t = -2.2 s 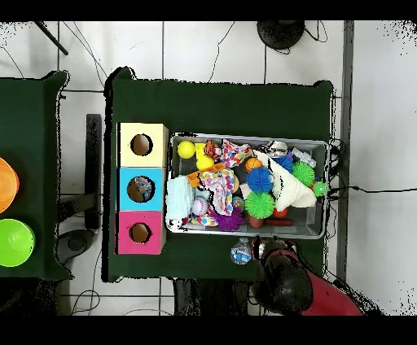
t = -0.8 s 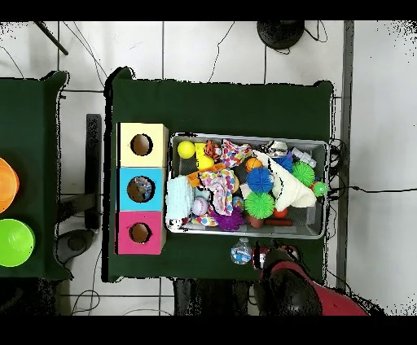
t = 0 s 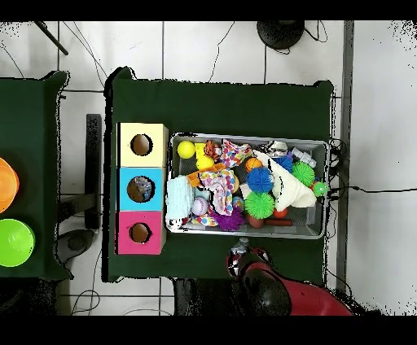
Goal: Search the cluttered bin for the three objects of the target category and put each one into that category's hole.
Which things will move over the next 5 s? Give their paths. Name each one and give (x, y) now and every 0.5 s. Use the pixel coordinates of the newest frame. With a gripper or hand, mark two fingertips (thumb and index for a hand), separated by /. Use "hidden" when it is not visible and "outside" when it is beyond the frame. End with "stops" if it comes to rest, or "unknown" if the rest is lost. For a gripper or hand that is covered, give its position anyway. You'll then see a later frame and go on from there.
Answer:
black five-fingered robot hand: (231, 255)/(239, 245) (229, 261)/(238, 251) (230, 266)/(239, 257) (231, 264)/(241, 255) (232, 256)/(245, 248) (232, 251)/(247, 244) stops
gripper: (236, 250)/(248, 246) (230, 255)/(242, 251) (230, 263)/(241, 259) (233, 260)/(244, 256) (239, 251)/(250, 248) (242, 247)/(253, 243) (241, 245)/(252, 242) (241, 245)/(252, 242) (241, 245)/(252, 242) (241, 245)/(252, 242) (246, 245)/(246, 245)

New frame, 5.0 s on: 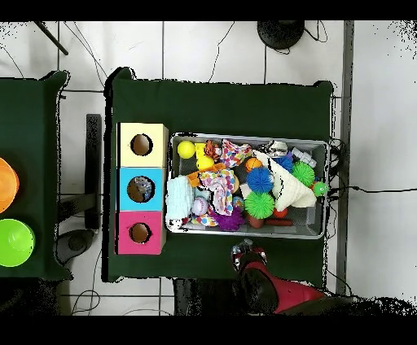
crumpled plastic water bottle: (242, 251) (242, 251) (241, 251) (240, 251) (240, 251) (240, 251) (240, 251) (240, 251) (240, 251) (239, 250) (234, 248)
gripper: (246, 245)/(246, 245) (246, 245)/(246, 245) (245, 245)/(255, 243) (245, 246)/(256, 243) (244, 246)/(256, 244) (245, 247)/(256, 247) (244, 247)/(256, 248) (244, 247)/(255, 249) (244, 247)/(255, 249) (243, 246)/(254, 248) (240, 245)/(251, 246)

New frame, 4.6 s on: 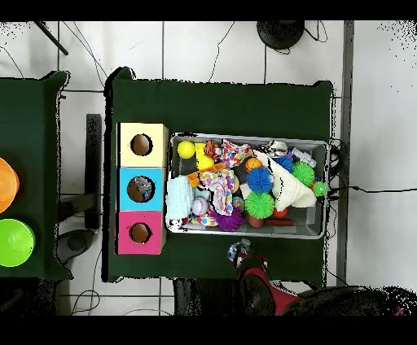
crumpled plastic water bottle: (238, 250) (232, 248) (228, 246) (216, 242) (208, 239) (209, 241) (217, 248) (234, 255) (240, 253) (226, 256) (199, 256)
black five-fingered robot hand: (235, 249)/(246, 243) (231, 248)/(241, 241) (227, 246)/(236, 239) (215, 242)/(224, 236) (208, 240)/(216, 234) (209, 242)/(218, 235) (215, 247)/(225, 240) (230, 254)/(240, 247) (235, 251)/(247, 244) (221, 254)/(233, 247) (194, 255)/(205, 247)
gripper: (243, 246)/(254, 248) (239, 245)/(249, 245) (233, 241)/(243, 241) (218, 232)/(225, 232) (213, 231)/(220, 230) (213, 231)/(220, 231) (226, 244)/(230, 244) (242, 250)/(246, 250) (249, 248)/(253, 248) (236, 252)/(240, 252) (208, 252)/(212, 251)

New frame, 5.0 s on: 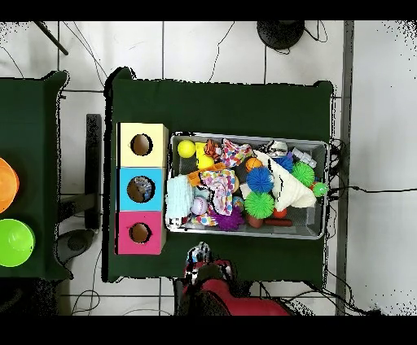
crumpled plastic water bottle: (199, 256) (181, 256) (166, 259) (160, 262) (161, 263) (171, 265) (179, 266) stops
black five-fingered robot hand: (194, 255)/(205, 247) (176, 254)/(187, 246) (161, 257)/(172, 250) (155, 261)/(165, 254) (155, 261)/(166, 254) (168, 261)/(181, 252) (187, 261)/(202, 249) (196, 260)/(211, 246) (196, 263)/(208, 249) (191, 278)/(201, 266) (186, 295)/(196, 284)
gripper: (199, 252)/(203, 251) (182, 250)/(187, 249) (170, 254)/(174, 254) (165, 257)/(169, 256) (164, 254)/(168, 254) (190, 247)/(190, 247) (214, 247)/(214, 247) (222, 242)/(222, 242) (213, 252)/(217, 252) (201, 270)/(214, 269) (197, 286)/(210, 285)

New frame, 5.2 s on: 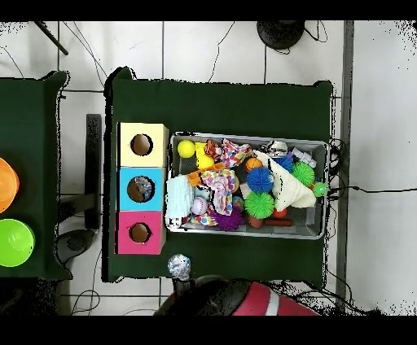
black five-fingered robot hand: (184, 299)/(194, 288) (182, 293)/(192, 281) (179, 286)/(189, 275) (176, 283)/(186, 271) (174, 281)/(184, 270) (168, 280)/(180, 268) (164, 279)/(176, 267) stops
gripper: (195, 290)/(207, 288) (189, 280)/(200, 278) (186, 274)/(198, 272) (186, 266)/(198, 264) (184, 264)/(195, 261) (183, 264)/(194, 262) (180, 268)/(191, 267) (178, 270)/(190, 268) (177, 269)/(189, 268) (183, 269)/(183, 269) (182, 269)/(182, 269)

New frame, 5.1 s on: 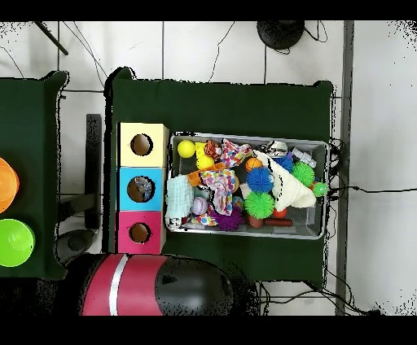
black five-fingered robot hand: (160, 279)/(173, 267) (160, 279)/(173, 267) (158, 289)/(170, 278) (154, 306)/(164, 297) (152, 313)/(161, 303) (152, 314)/(157, 307) (151, 315)/(154, 310) (149, 314)/(154, 306) (149, 310)/(157, 299) (150, 302)/(159, 290) (151, 296)/(162, 284)
gripper: (182, 269)/(183, 269) (177, 269)/(189, 268) (177, 273)/(189, 272) (177, 294)/(190, 294) (174, 300)/(187, 299) (169, 307)/(182, 305) (166, 308)/(179, 306) (166, 302)/(178, 300) (168, 297)/(180, 295) (169, 290)/(180, 288) (170, 284)/(182, 282)

